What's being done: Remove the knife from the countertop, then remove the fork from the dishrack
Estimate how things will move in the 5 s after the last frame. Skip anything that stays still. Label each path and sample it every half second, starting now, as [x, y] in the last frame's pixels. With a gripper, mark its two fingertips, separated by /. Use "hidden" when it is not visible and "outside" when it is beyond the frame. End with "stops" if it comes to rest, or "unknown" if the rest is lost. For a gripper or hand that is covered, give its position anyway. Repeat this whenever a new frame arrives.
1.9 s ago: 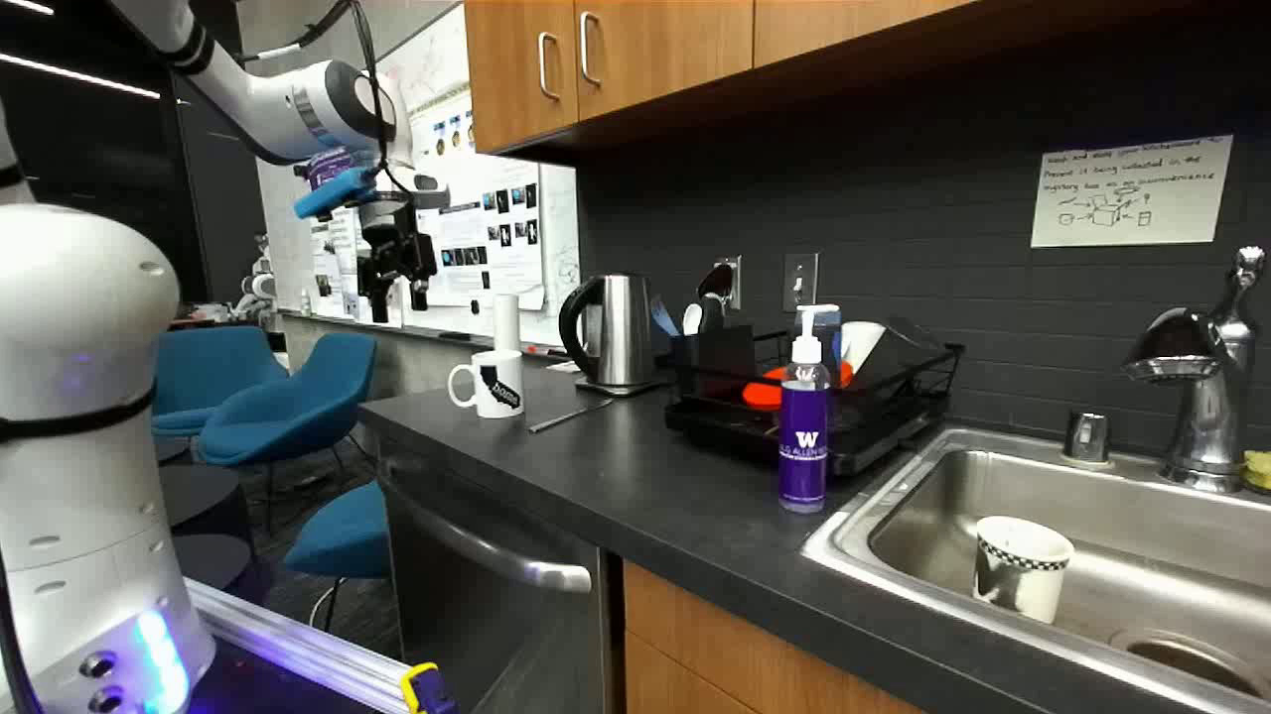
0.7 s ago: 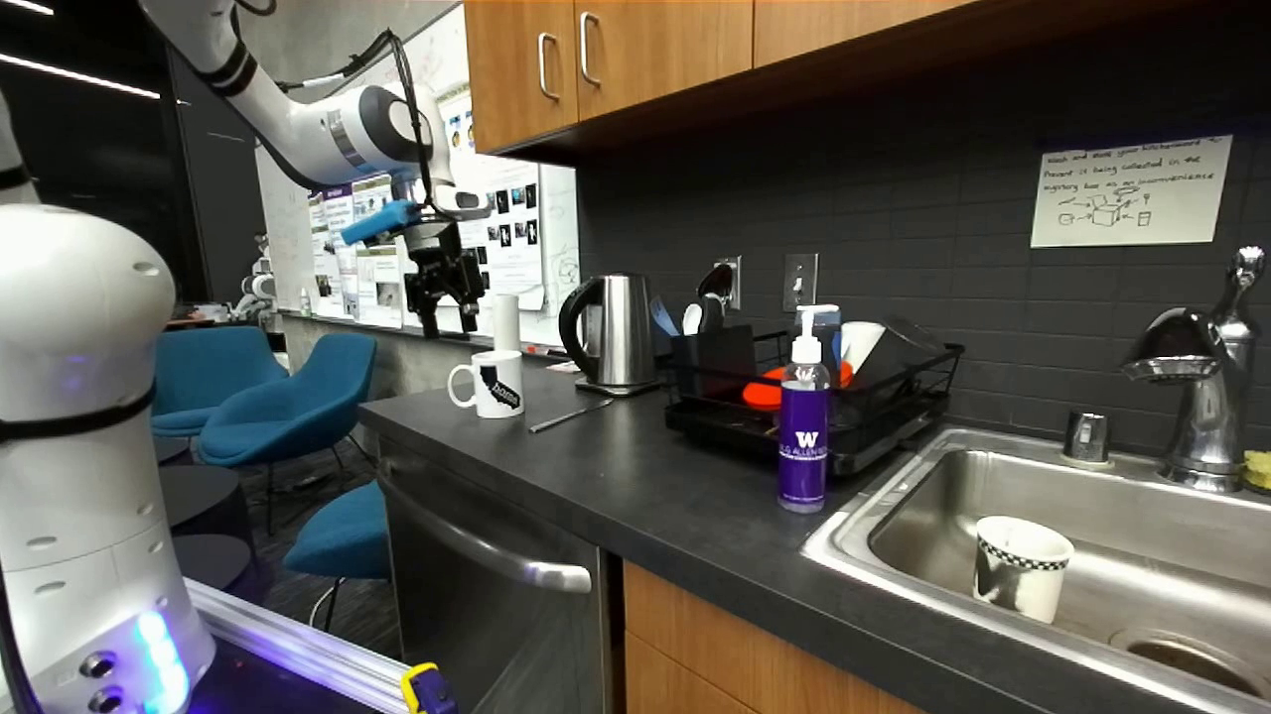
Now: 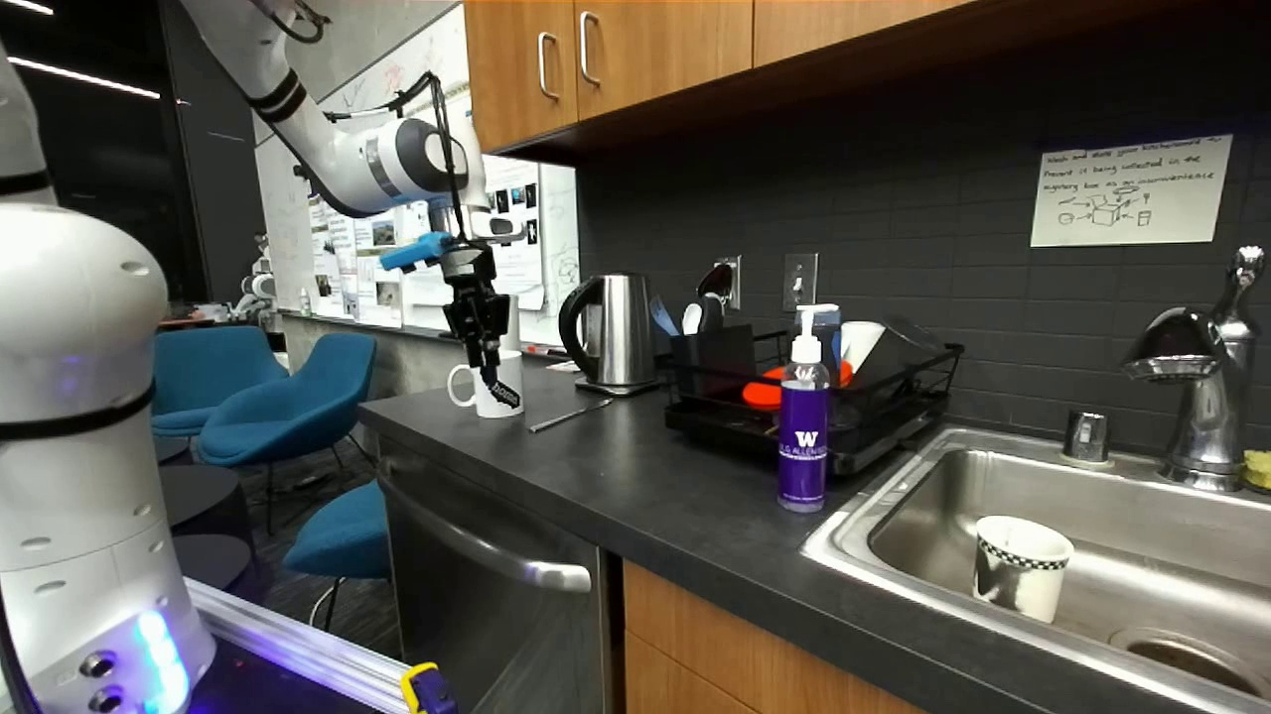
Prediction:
metal knife: [572, 415] [572, 415] [572, 415] [572, 415] [572, 415] [572, 415] [572, 415] [572, 415] [553, 421] [534, 426] [513, 430]
gripper: [494, 368]/[479, 369] [507, 383]/[477, 383] [527, 388]/[494, 387] [533, 400]/[516, 399] [536, 405]/[536, 405] [541, 421]/[540, 421] [543, 428]/[543, 428] [541, 428]/[541, 428] [524, 433]/[523, 433] [502, 440]/[501, 440] [476, 447]/[476, 447]

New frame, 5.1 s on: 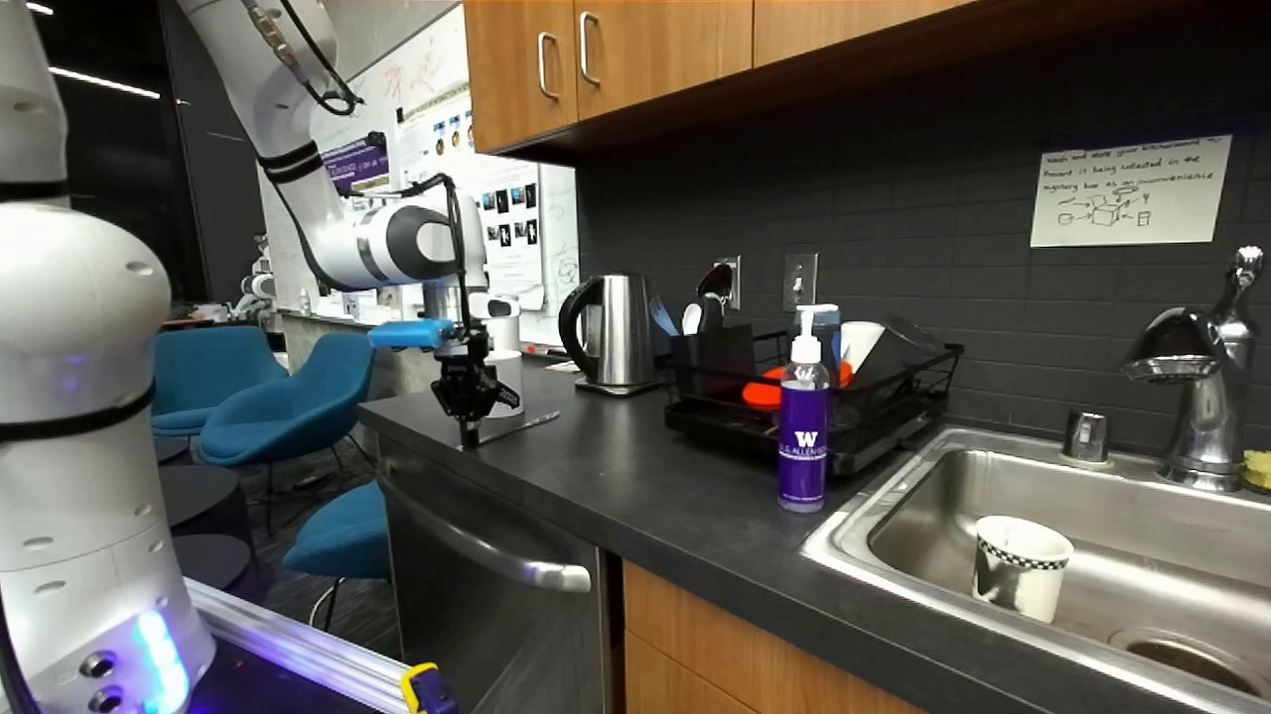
metal knife: [510, 430] [479, 428] [419, 518] hidden hidden hidden hidden hidden hidden hidden hidden
gripper: [472, 448]/[472, 447] [447, 459]/[447, 459] [445, 463]/[444, 463] [453, 450]/[452, 450] [447, 427]/[447, 427] [451, 394]/[438, 394] [481, 348]/[454, 353] [525, 305]/[496, 320] [566, 276]/[537, 296] [605, 264]/[578, 280] [630, 260]/[603, 276]

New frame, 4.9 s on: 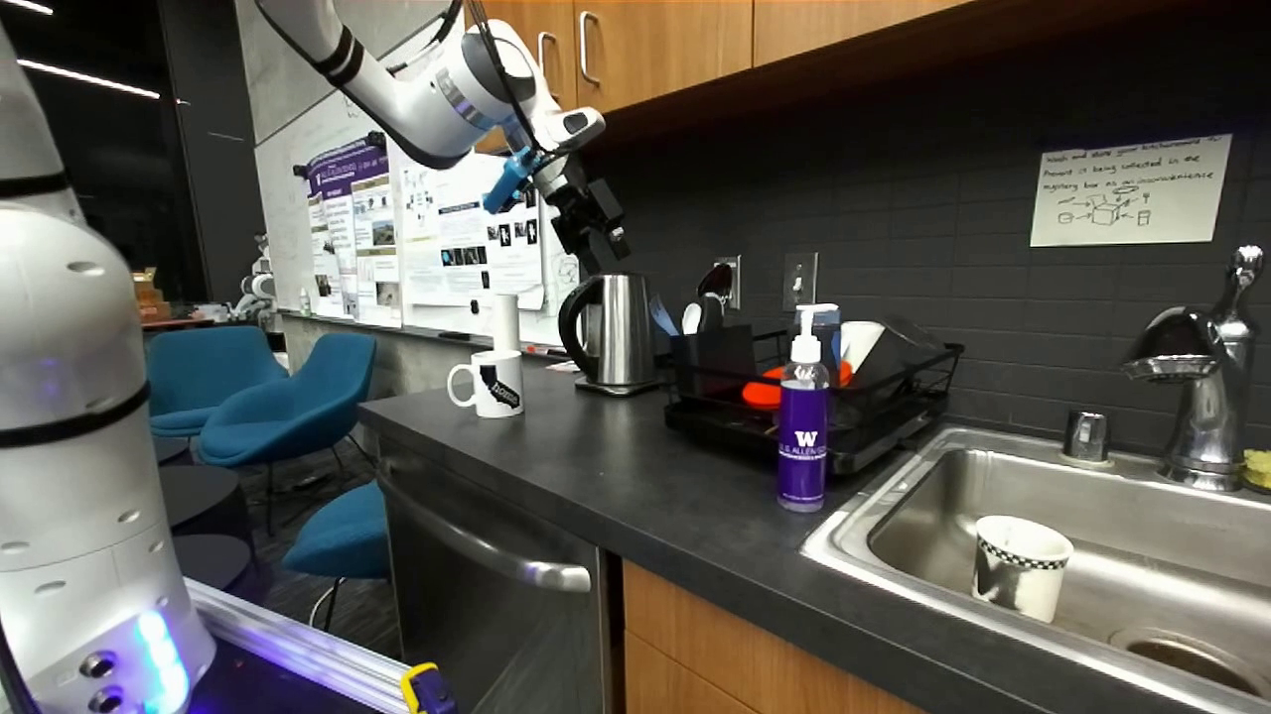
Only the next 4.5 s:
blue plastic fork: [675, 335] [675, 335] [675, 335] [675, 335] [674, 333] [666, 319] [641, 294] [599, 275] [559, 299] [541, 344]
gripper: [626, 260]/[599, 276] [652, 272]/[625, 286] [655, 296]/[629, 308] [662, 313]/[643, 321] [656, 318]/[652, 320] [645, 310]/[644, 310] [620, 274]/[620, 274] [575, 241]/[575, 241] [523, 277]/[522, 277] [512, 323]/[511, 323]

